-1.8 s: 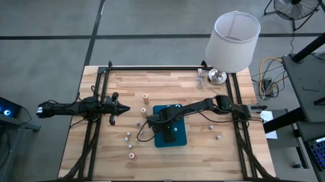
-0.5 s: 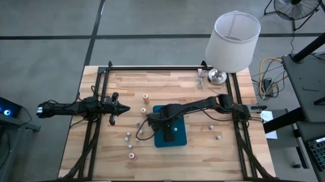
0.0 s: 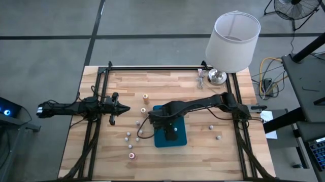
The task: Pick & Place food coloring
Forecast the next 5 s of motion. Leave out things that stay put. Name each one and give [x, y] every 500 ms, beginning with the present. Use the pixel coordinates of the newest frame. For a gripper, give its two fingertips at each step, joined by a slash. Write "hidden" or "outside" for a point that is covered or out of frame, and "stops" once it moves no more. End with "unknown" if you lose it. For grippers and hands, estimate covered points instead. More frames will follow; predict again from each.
robot's right gripper: [166, 131]/[165, 126] [170, 129]/[169, 124] [182, 125]/[181, 121] [194, 124]/[193, 118] [204, 127]/[201, 119] [209, 126]/[206, 118] [214, 127]/[213, 119] [212, 128]/[212, 121] [211, 127]/[213, 120] [210, 128]/[212, 122] [209, 129]/[211, 122]

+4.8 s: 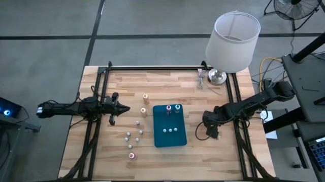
robot's right gripper: [209, 129]/[211, 122] [209, 129]/[212, 123] [210, 129]/[213, 123] [208, 130]/[212, 125] [207, 131]/[211, 126] [208, 131]/[211, 127] [210, 129]/[211, 128] [209, 130]/[210, 128] [205, 129]/[205, 127] [198, 126]/[198, 125] [186, 128]/[186, 126]

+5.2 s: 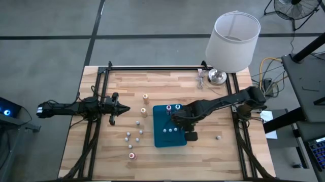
robot's right gripper: [185, 129]/[185, 127] [183, 130]/[183, 128] [181, 135]/[180, 133] [177, 136]/[176, 135] [177, 137]/[177, 135] [174, 136]/[173, 135] [177, 136]/[176, 135] [176, 136]/[174, 136] [177, 136]/[176, 136] stops

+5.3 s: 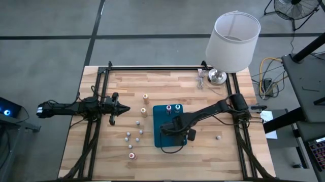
robot's right gripper: [178, 136]/[174, 135] [179, 134]/[175, 133] [184, 131]/[181, 128] [194, 129]/[192, 125] [208, 131]/[207, 126] [219, 135]/[216, 129] [224, 139]/[220, 133] [222, 140]/[219, 134] [221, 141]/[218, 135] stops

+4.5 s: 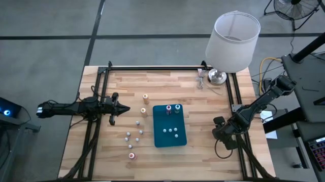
robot's right gripper: [220, 141]/[217, 135] [220, 141]/[217, 135] [219, 142]/[218, 136] [219, 142]/[218, 136] [218, 141]/[217, 135] [218, 139]/[217, 137] [216, 141]/[216, 139] [210, 136]/[210, 134] [199, 132]/[198, 131] [191, 125]/[190, 123] [188, 117]/[188, 115]

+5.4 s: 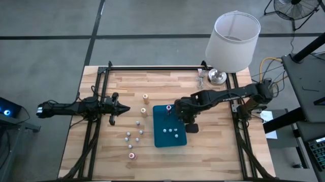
robot's right gripper: [183, 121]/[183, 119] [180, 128]/[180, 126] [178, 130]/[178, 128] [180, 130]/[180, 129] [180, 130]/[180, 129] [180, 131]/[180, 129] [181, 130]/[181, 129] stops

